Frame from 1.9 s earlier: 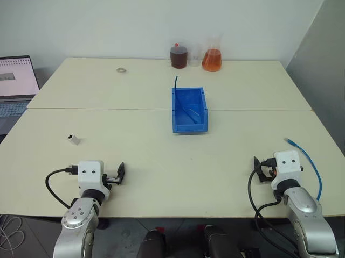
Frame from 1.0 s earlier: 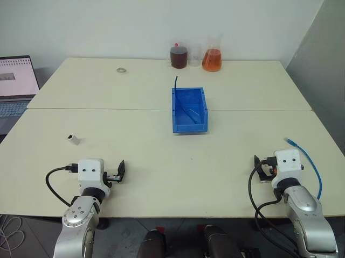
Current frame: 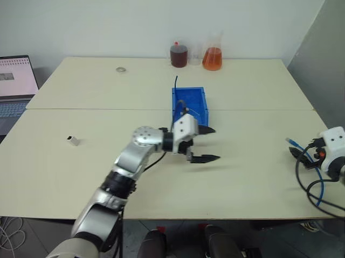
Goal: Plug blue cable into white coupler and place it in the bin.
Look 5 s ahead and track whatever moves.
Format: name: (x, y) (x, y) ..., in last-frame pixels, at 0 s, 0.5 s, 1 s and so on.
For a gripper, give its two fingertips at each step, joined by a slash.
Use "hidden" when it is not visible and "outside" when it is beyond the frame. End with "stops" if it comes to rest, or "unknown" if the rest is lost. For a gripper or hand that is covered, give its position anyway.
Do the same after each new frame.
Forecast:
blue ethernet cable: (316, 168) (316, 168) (316, 168) (317, 168) (271, 168) (225, 167) (198, 167) (199, 167) (201, 167) (204, 172) (234, 121)
left gripper: (216, 131)/(220, 157) (232, 135)/(236, 162) (228, 135)/(233, 161) (230, 135)/(235, 161) (192, 149)/(204, 170) (154, 164)/(173, 178) (134, 171)/(155, 183) (145, 159)/(155, 179) (163, 160)/(168, 177) (168, 169)/(169, 176) (184, 128)/(186, 131)
right gripper: (289, 147)/(314, 140) (294, 154)/(310, 147) (296, 153)/(309, 147) (301, 153)/(305, 150) (252, 159)/(255, 154) (204, 165)/(205, 158) (180, 171)/(181, 157) (209, 175)/(210, 151) (215, 173)/(220, 151) (218, 170)/(224, 149) (205, 149)/(214, 133)

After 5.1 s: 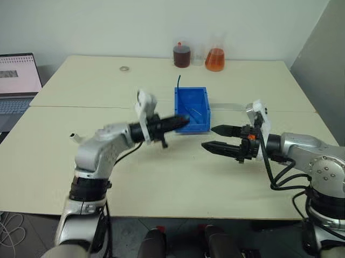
blue ethernet cable: (241, 108) (266, 76) (271, 65) (270, 62) (268, 60) (263, 57) (247, 58) (246, 61) (251, 60) stops
left gripper: (188, 117)/(190, 120) (200, 105)/(202, 107) (204, 106)/(205, 108) (203, 106)/(205, 108) (201, 106)/(203, 110) (123, 141)/(143, 147) (70, 149)/(99, 146) (64, 151)/(90, 136) (65, 149)/(84, 135) (71, 144)/(80, 138) (74, 141)/(80, 136)
right gripper: (201, 144)/(211, 129) (209, 109)/(214, 105) (203, 104)/(208, 101) (201, 102)/(205, 100) (202, 101)/(204, 98) (201, 95)/(203, 92) (190, 97)/(192, 95) (192, 100)/(194, 97) (195, 99)/(197, 97) stops

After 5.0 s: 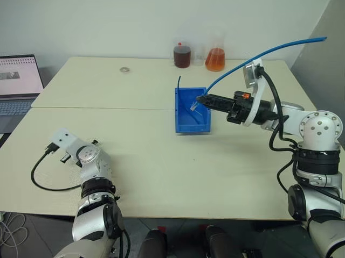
blue ethernet cable: (252, 60) (263, 51) (251, 74) (238, 106) (224, 137) (215, 155) (215, 156) (214, 157) (213, 159) (212, 132) (211, 86)
white coupler: hidden (155, 114) (184, 164) (185, 166) (185, 167) (185, 167) (185, 167) (185, 167) (184, 168) (185, 148) (186, 115)
left gripper: (74, 141)/(80, 136) (153, 110)/(160, 117) (184, 161)/(187, 170) (184, 162)/(187, 171) (184, 162)/(188, 172) (184, 163)/(188, 172) (184, 163)/(188, 172) (184, 163)/(188, 172) (183, 164)/(187, 173) (177, 149)/(185, 161) (168, 124)/(182, 140)
right gripper: (196, 99)/(198, 96) (206, 94)/(208, 91) (203, 116)/(205, 112) (196, 134)/(197, 130) (188, 152)/(189, 147) (183, 162)/(183, 157) (183, 162)/(183, 158) (183, 163)/(183, 159) (182, 165)/(182, 160) (184, 144)/(184, 139) (188, 107)/(189, 104)

